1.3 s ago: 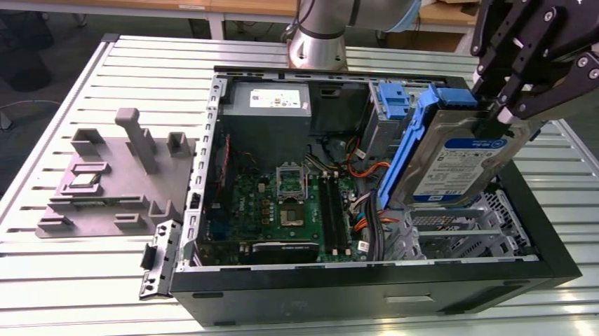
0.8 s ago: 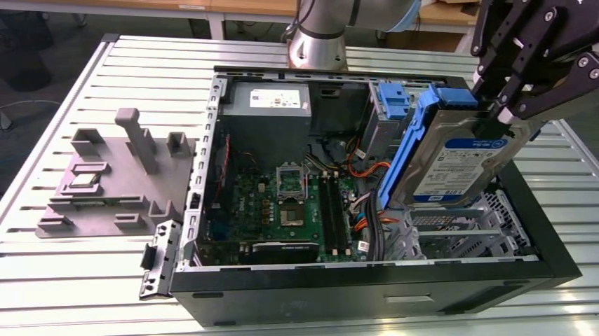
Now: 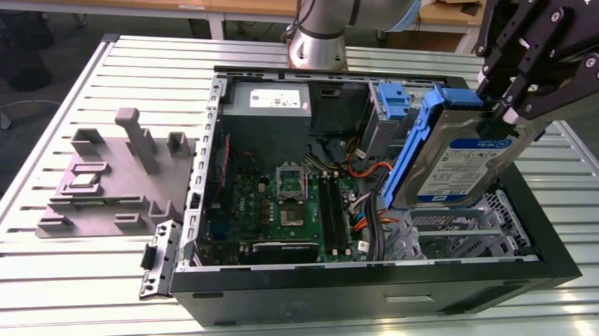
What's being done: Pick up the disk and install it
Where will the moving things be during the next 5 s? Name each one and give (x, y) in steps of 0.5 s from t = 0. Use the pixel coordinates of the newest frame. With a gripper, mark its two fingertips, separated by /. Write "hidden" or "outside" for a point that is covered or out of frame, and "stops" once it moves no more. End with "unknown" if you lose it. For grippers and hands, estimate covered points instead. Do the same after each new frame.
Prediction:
hard disk in blue caddy: (461, 149) (465, 150) (469, 150) (474, 150) (475, 150) (477, 150) (479, 151) (481, 152) (482, 153) stops
gripper: (476, 114)/(488, 134) (482, 114)/(494, 134) (486, 115)/(499, 134) (490, 115)/(503, 135) (492, 115)/(506, 135) (493, 115)/(506, 135) (493, 115)/(506, 135) (493, 116)/(506, 136) (499, 119)/(512, 138) stops

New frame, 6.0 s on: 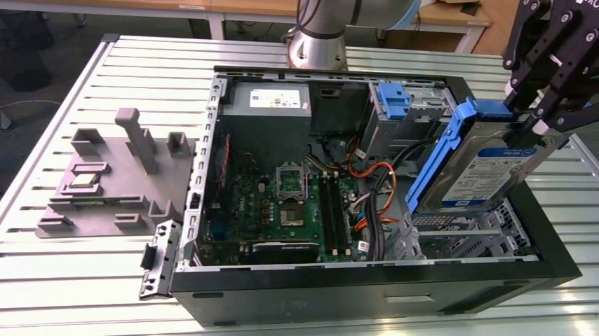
hard disk in blue caddy: (487, 158) (487, 158) (487, 158) (487, 159) (488, 160) (490, 162) (493, 165) (494, 166) stops
gripper: (501, 124)/(514, 143) (501, 124)/(514, 143) (501, 124)/(514, 143) (500, 123)/(513, 143) (500, 126)/(513, 146) (504, 129)/(517, 149) (506, 132)/(519, 152) (506, 134)/(520, 154) stops

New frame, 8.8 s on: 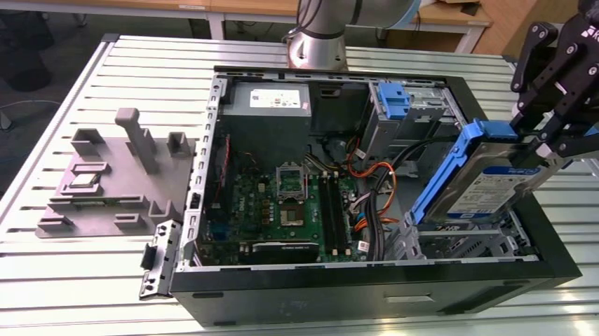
hard disk in blue caddy: (494, 174) (492, 176) (491, 179) (489, 182) (487, 185) (484, 189) (480, 194) (476, 199) (468, 208) (446, 232) (442, 237)
gripper: (508, 143)/(520, 163) (508, 144)/(520, 164) (508, 146)/(520, 166) (506, 149)/(518, 169) (502, 155)/(513, 175) (497, 161)/(508, 181) (492, 167)/(502, 187) (491, 168)/(501, 188) (490, 167)/(502, 190) (490, 166)/(503, 191) (484, 170)/(496, 195)

